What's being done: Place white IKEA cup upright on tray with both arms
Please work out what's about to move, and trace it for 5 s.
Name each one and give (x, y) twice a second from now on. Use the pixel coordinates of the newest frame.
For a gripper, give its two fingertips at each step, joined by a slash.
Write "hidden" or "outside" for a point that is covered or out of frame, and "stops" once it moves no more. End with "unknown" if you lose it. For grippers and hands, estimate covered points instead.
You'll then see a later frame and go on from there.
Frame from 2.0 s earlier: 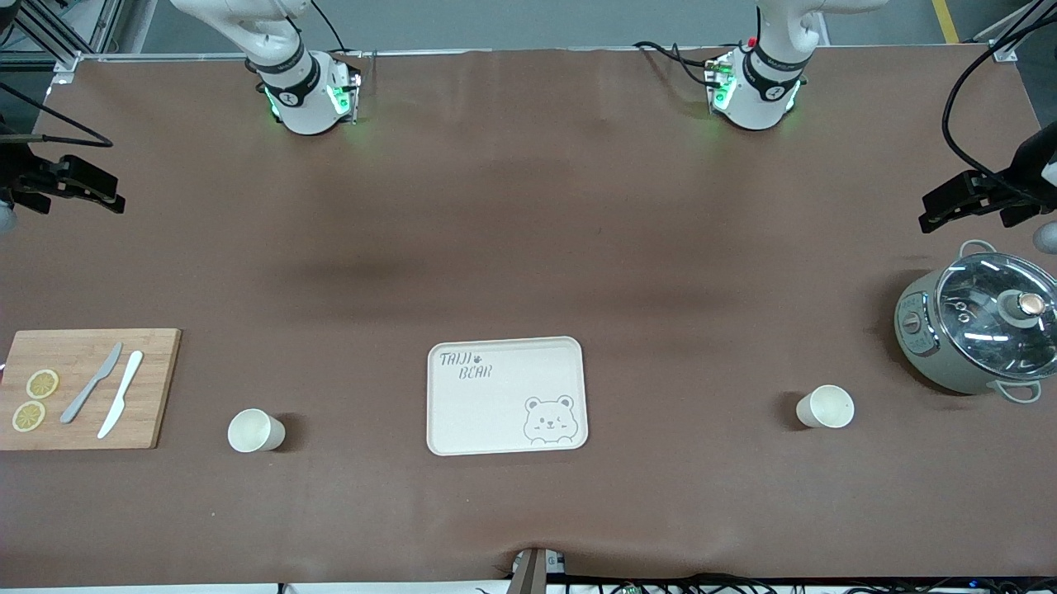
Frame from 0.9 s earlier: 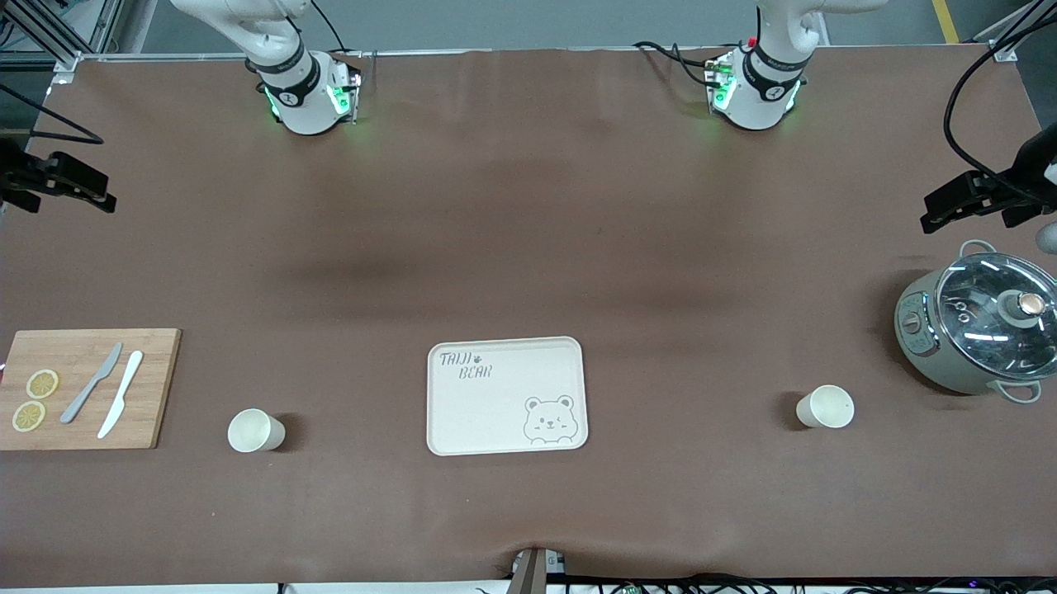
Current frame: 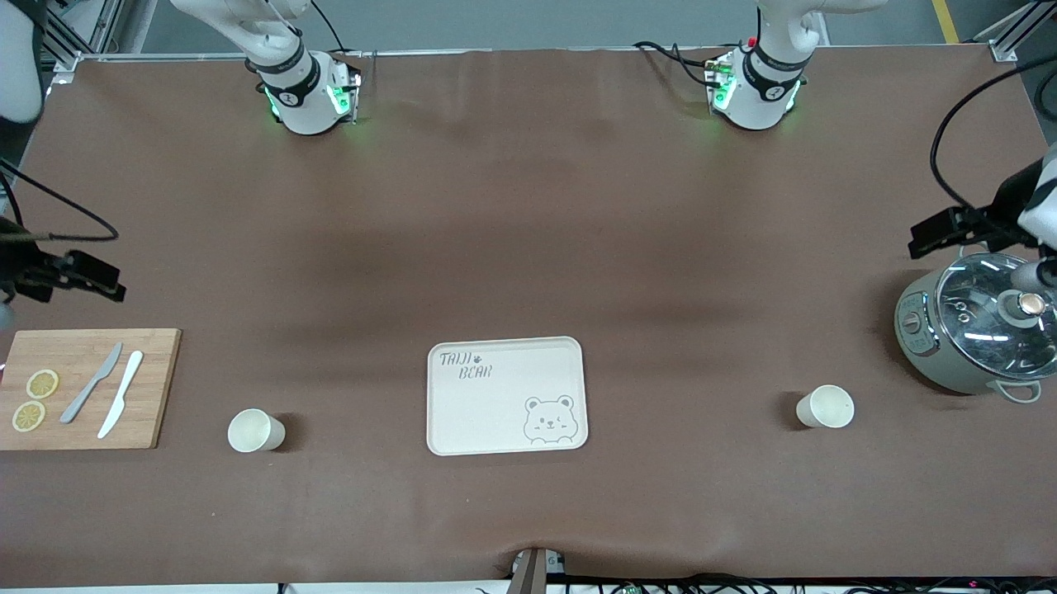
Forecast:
white cup: (256, 431) (256, 431) (256, 431) (256, 431) (256, 431) (256, 431) (256, 431) (257, 431) (257, 432) (271, 430) (300, 423)
white cup: (824, 408) (824, 408) (824, 408) (824, 408) (824, 408) (824, 408) (824, 408) (823, 410) (823, 413) (783, 410) (713, 393)
robot's left gripper: (913, 255)/(985, 248) (885, 315)/(950, 309) (862, 365)/(921, 361) (868, 397)/(922, 393) (848, 414)/(899, 411) (832, 414)/(881, 411) (827, 411)/(868, 408) (841, 410)/(847, 410) (842, 413)/(844, 413) (796, 419)/(798, 418) (725, 391)/(727, 390)
robot's right gripper: (55, 298)/(122, 297) (105, 352)/(165, 350) (159, 395)/(211, 391) (180, 421)/(231, 416) (190, 433)/(239, 428) (203, 438)/(250, 434) (205, 438)/(252, 433) (230, 438)/(248, 436) (242, 438)/(244, 438) (245, 434)/(247, 433) (285, 421)/(287, 421)

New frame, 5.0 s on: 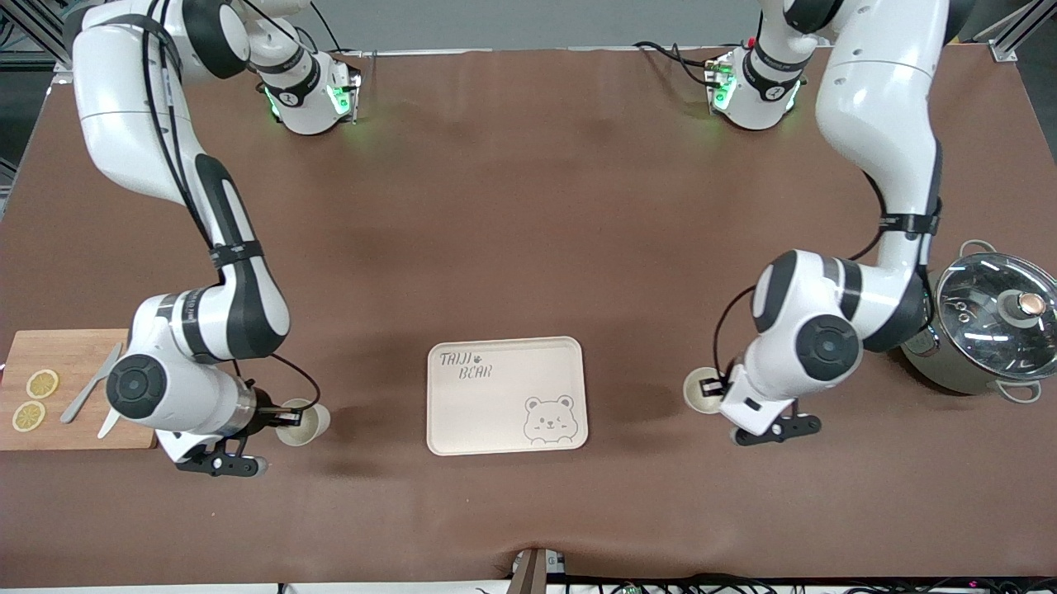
white cup: (302, 422) (385, 403) (413, 396) (431, 397) (443, 398) stops
white cup: (707, 391) (631, 360) (576, 348) (566, 350) (557, 351) stops
robot's left gripper: (719, 388)/(721, 388) (648, 357)/(650, 356) (594, 344)/(595, 343) (580, 350)/(582, 349) (568, 346)/(570, 345) (559, 352)/(582, 341) (568, 367)/(609, 347) (605, 369)/(652, 349) (684, 377)/(737, 364) (770, 362)/(829, 354) (860, 330)/(925, 322)
robot's right gripper: (289, 420)/(291, 420) (371, 396)/(373, 397) (402, 390)/(403, 390) (425, 393)/(427, 394) (433, 393)/(434, 394) (434, 394)/(436, 396) (416, 389)/(447, 403) (383, 359)/(429, 375) (271, 263)/(331, 275) (68, 158)/(136, 158) (21, 204)/(89, 206)

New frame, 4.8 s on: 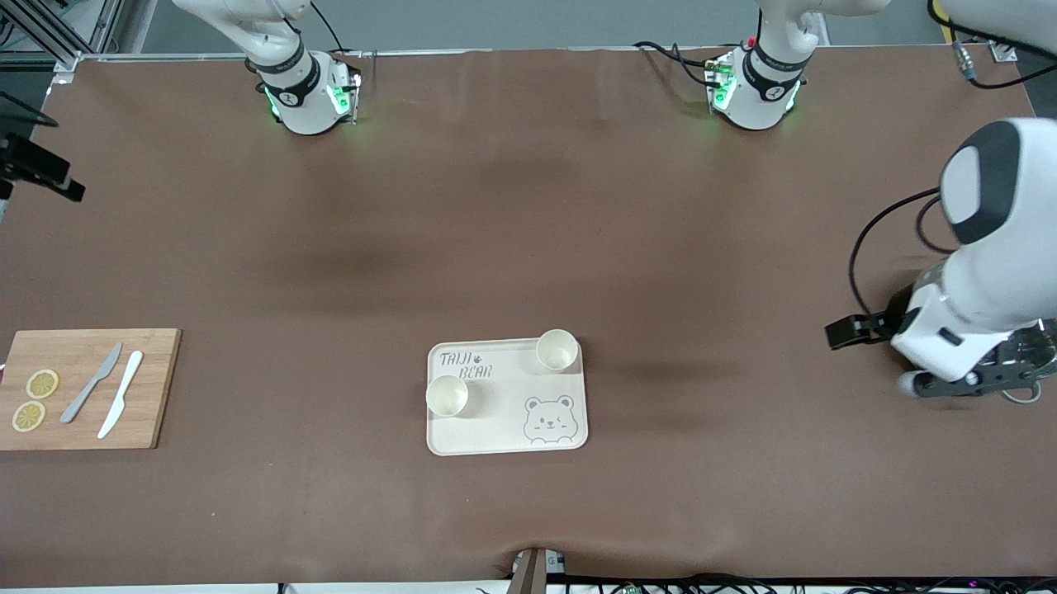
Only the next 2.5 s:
robot's left gripper: (834, 343)/(897, 336) (893, 299)/(962, 290) (909, 240)/(983, 232) (915, 212)/(991, 208) stops

